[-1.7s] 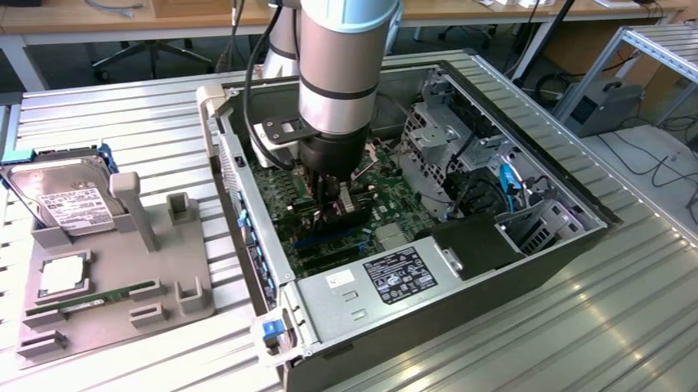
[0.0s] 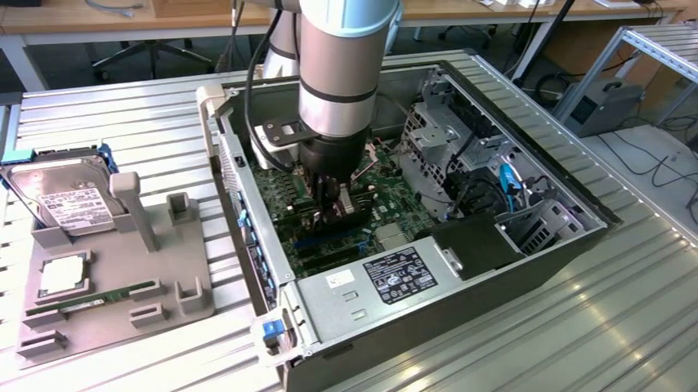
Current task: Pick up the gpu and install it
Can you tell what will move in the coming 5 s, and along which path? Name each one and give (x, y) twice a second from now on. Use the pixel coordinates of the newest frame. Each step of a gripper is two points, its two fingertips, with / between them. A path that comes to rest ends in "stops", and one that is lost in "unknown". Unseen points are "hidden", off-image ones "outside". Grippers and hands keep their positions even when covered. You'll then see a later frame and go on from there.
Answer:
black robot gripper: (327, 220)/(325, 215) (328, 222)/(325, 214) (328, 223)/(324, 213) (329, 222)/(324, 208) (330, 216)/(324, 196) (330, 203)/(324, 185) (336, 193)/(331, 179) (352, 187)/(349, 180) (335, 192)/(333, 187) (319, 202)/(317, 196) (311, 209)/(309, 203)

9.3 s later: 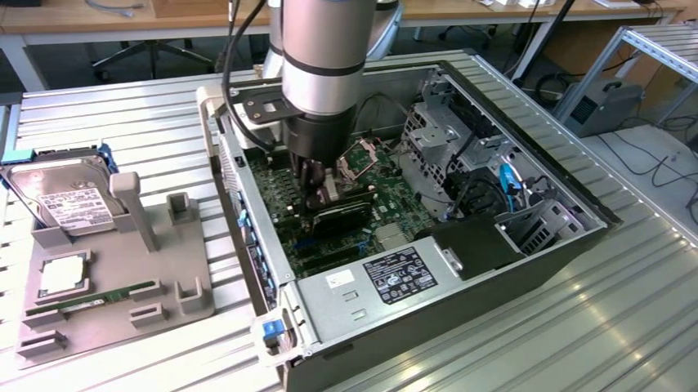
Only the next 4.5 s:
black robot gripper: (314, 208)/(312, 203) (316, 208)/(314, 202) (317, 207)/(315, 202) (319, 207)/(317, 202) (322, 206)/(320, 201) (325, 206)/(323, 200) (327, 206)/(325, 200) (330, 205)/(328, 199) stops

